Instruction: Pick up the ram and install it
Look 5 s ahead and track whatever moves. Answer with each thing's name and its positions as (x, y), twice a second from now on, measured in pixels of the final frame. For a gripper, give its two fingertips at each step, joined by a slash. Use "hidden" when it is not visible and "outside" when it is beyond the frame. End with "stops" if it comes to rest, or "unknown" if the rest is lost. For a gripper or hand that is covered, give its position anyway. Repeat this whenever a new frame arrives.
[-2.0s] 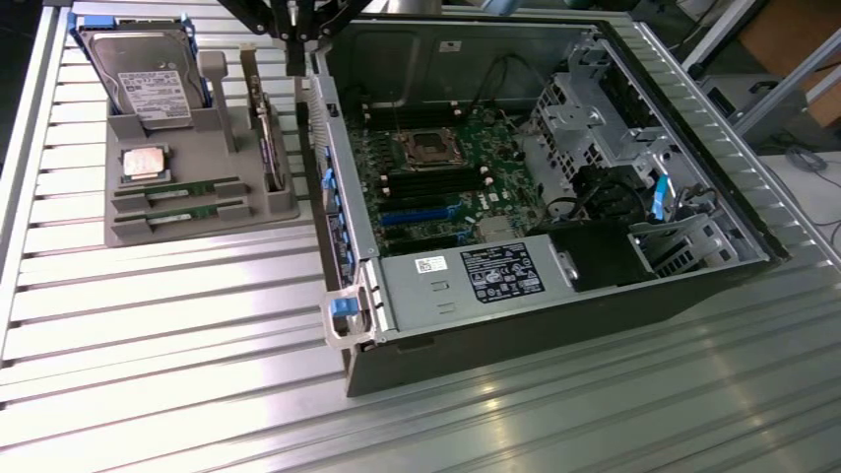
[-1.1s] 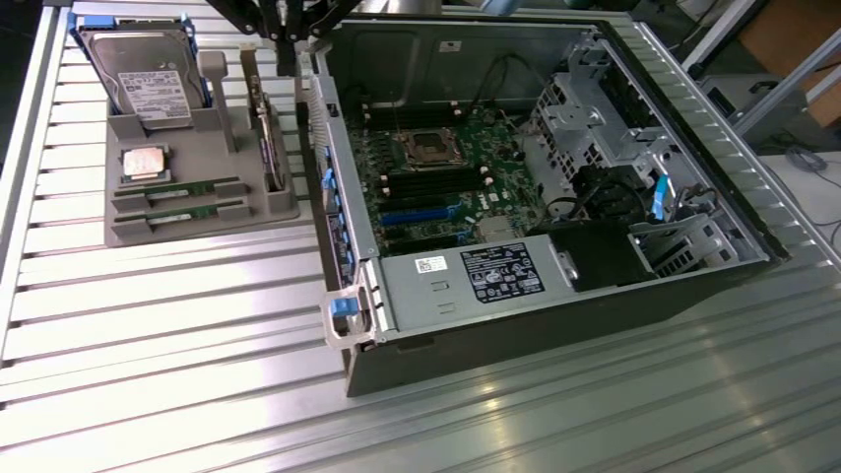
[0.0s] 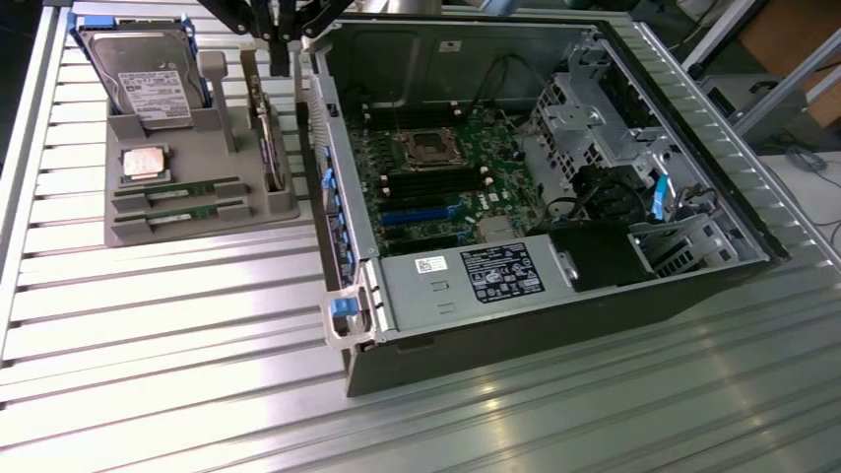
black robot gripper: (275, 75)/(285, 75) (272, 75)/(282, 75) (271, 75)/(282, 75) (270, 75)/(280, 75) (268, 75)/(279, 75) (266, 75)/(276, 75) (264, 76)/(274, 76) (262, 76)/(272, 76) (259, 76)/(269, 76) (255, 76)/(266, 76) (252, 76)/(262, 76)

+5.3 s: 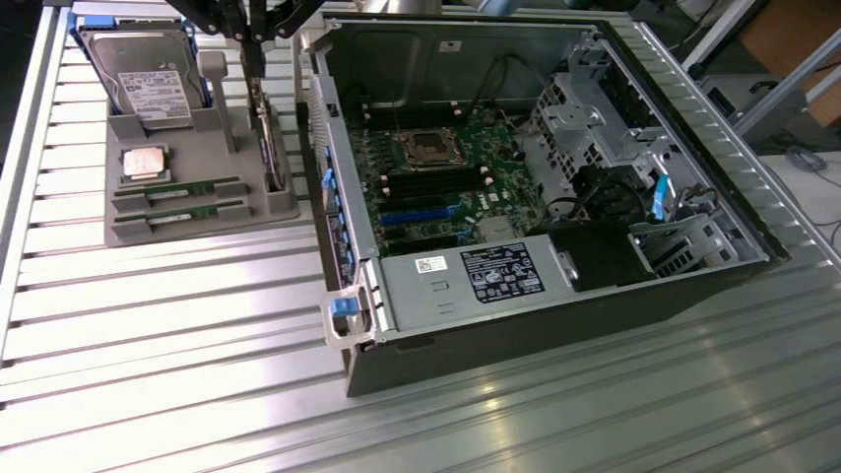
black robot gripper: (250, 76)/(260, 76) (247, 76)/(258, 76) (244, 76)/(255, 76) (242, 76)/(252, 76) (239, 76)/(250, 76) (235, 76)/(246, 76) (231, 76)/(242, 76) (223, 78)/(234, 76) (215, 78)/(225, 77) (208, 78)/(218, 78) (201, 78)/(212, 78)

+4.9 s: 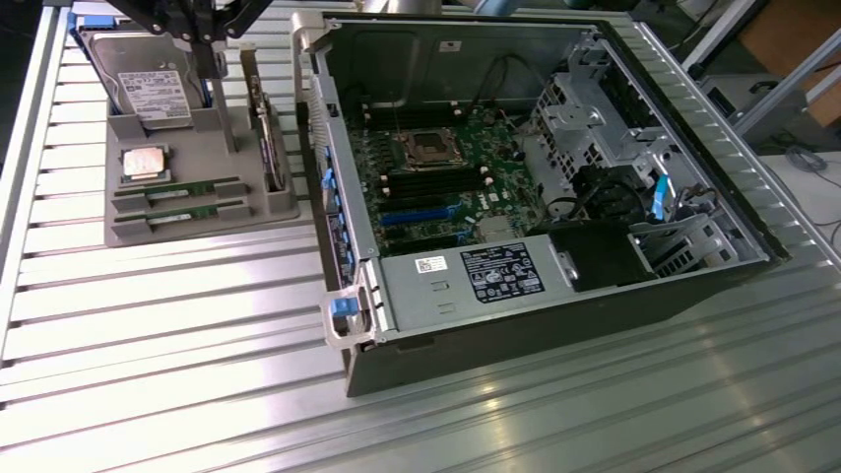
black robot gripper: (202, 78)/(213, 78) (197, 78)/(207, 78) (191, 78)/(202, 78) (186, 78)/(196, 78) (177, 78)/(188, 78) (170, 78)/(181, 78) (167, 78)/(177, 78) (163, 78)/(174, 78) stops

